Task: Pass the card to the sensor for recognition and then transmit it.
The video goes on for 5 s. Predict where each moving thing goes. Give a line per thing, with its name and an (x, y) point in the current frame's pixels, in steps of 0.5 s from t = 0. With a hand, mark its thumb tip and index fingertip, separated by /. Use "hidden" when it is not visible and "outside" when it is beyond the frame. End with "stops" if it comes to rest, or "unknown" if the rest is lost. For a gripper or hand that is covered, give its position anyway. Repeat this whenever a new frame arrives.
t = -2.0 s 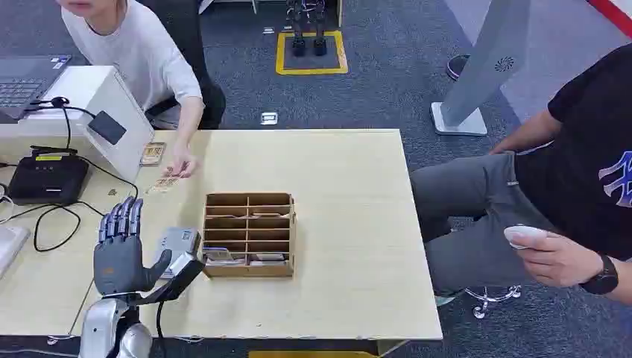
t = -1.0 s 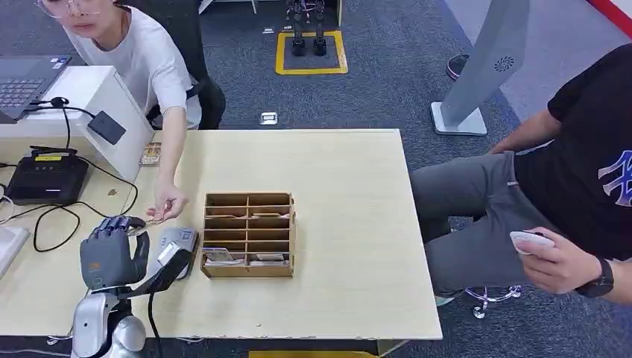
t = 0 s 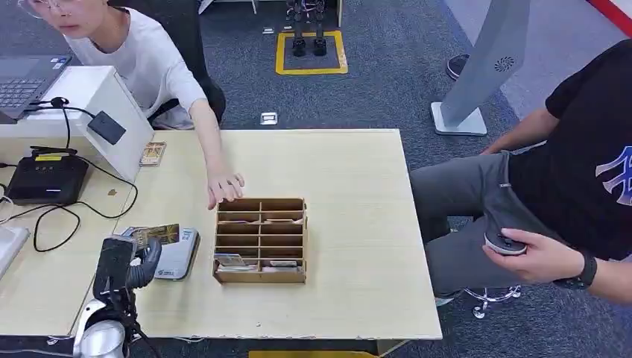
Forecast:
gold printed card: (156, 235) (155, 240) (151, 244) (148, 246) (146, 248) (147, 239) (78, 180) (95, 157) (120, 155) (144, 150) (152, 151)
white handheld controller: (507, 244) (489, 264) (481, 275) (473, 278) (484, 264) (507, 236) (482, 203) (470, 194) (479, 200) (586, 170) (624, 146)
robot hand: (154, 239)/(141, 231) (153, 243)/(140, 236) (149, 246)/(136, 239) (145, 248)/(132, 240) (143, 250)/(131, 243) (146, 243)/(130, 242) (82, 187)/(66, 186) (95, 163)/(85, 156) (117, 162)/(113, 149) (137, 184)/(115, 135) (155, 205)/(143, 137)
right hand of person in white (as seen in image): (210, 208)/(220, 203) (128, 115)/(122, 103) outside outside (77, 80)/(68, 78) (154, 134)/(158, 137) (137, 121)/(142, 133) (123, 138)/(123, 148) (136, 151)/(129, 157) (153, 141)/(150, 147) (157, 136)/(160, 144)
right hand of person in black (as seen in image, with wristwatch): (503, 231)/(484, 248) (483, 251)/(468, 270) (474, 262)/(462, 281) (465, 265)/(456, 285) (481, 252)/(461, 265) (510, 221)/(480, 236) (481, 193)/(461, 200) (469, 187)/(452, 190) (476, 193)/(458, 196) (577, 152)/(577, 162) (608, 129)/(615, 144)

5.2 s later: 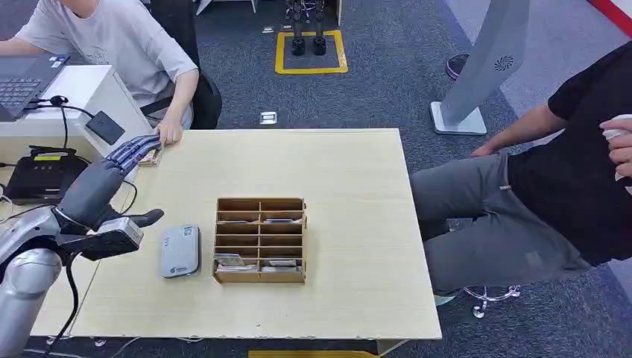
gold printed card: (238, 221) (238, 221) (238, 221) (238, 221) (238, 221) (238, 221) (238, 221) (238, 221) (238, 221) (237, 220) (228, 208)
white handheld controller: (621, 138) (592, 143) (563, 148) (563, 147) (563, 147) (559, 151) (554, 154) (552, 158) (552, 158) (552, 160) hidden
robot hand: (163, 213)/(160, 142) (210, 225)/(214, 160) (256, 238)/(268, 177) (256, 236)/(266, 176) (251, 234)/(260, 175) (248, 236)/(258, 178) (244, 238)/(255, 180) (241, 240)/(252, 183) (241, 240)/(252, 183) (237, 232)/(246, 194) (224, 213)/(231, 189)
right hand of person in white (as seen in image): (155, 136)/(161, 145) (154, 139)/(160, 147) (152, 141)/(159, 148) (150, 140)/(157, 149) (149, 140)/(156, 149) (151, 140)/(155, 149) (154, 141)/(155, 149) (155, 141)/(154, 149) (155, 141)/(154, 149) (155, 141)/(155, 149) (173, 148)/(178, 156)
right hand of person in black (as seen in image, with wristwatch): (602, 125)/(609, 141) (578, 132)/(575, 144) (553, 139)/(540, 146) (553, 138)/(538, 143) (554, 138)/(539, 144) (550, 142)/(536, 149) (546, 146)/(532, 153) (547, 149)/(533, 158) (547, 149)/(533, 159) (548, 151)/(534, 161) outside

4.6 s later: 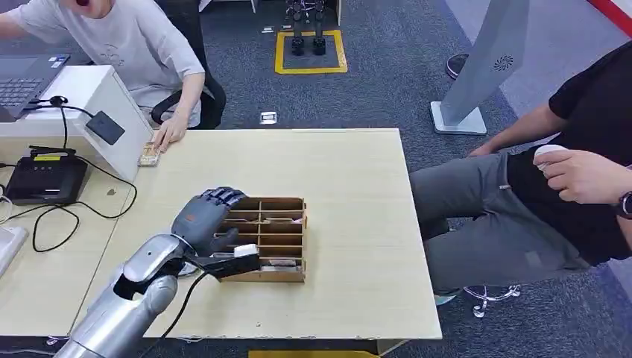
gold printed card: (237, 220) (225, 205) (213, 190) (119, 105) (111, 110) (121, 127) (132, 143) (142, 156) (147, 154) (151, 153) (155, 151)
white handheld controller: (552, 160) hidden hidden (558, 179) (532, 204) hidden hidden hidden hidden hidden (512, 307)
robot hand: (236, 230)/(245, 197) (221, 209)/(228, 187) (205, 188)/(211, 178) (103, 102)/(108, 88) (103, 110)/(103, 95) (118, 127)/(114, 108) (131, 143)/(123, 118) (141, 156)/(130, 127) outside outside outside
right hand of person in white (as seen in image): (155, 141)/(155, 149) (177, 149)/(184, 157) (199, 157)/(212, 165) (184, 124)/(190, 147) (134, 104)/(137, 130) (130, 115)/(132, 136) (140, 133)/(141, 147) (148, 147)/(149, 156) (152, 144)/(153, 154) (157, 142)/(158, 153) (160, 139)/(161, 151)
right hand of person in black (as seen in image, with wristwatch): (548, 151)/(534, 161) outside outside (563, 170)/(538, 181) (533, 191)/(510, 206) outside outside outside outside outside (505, 301)/(512, 316)

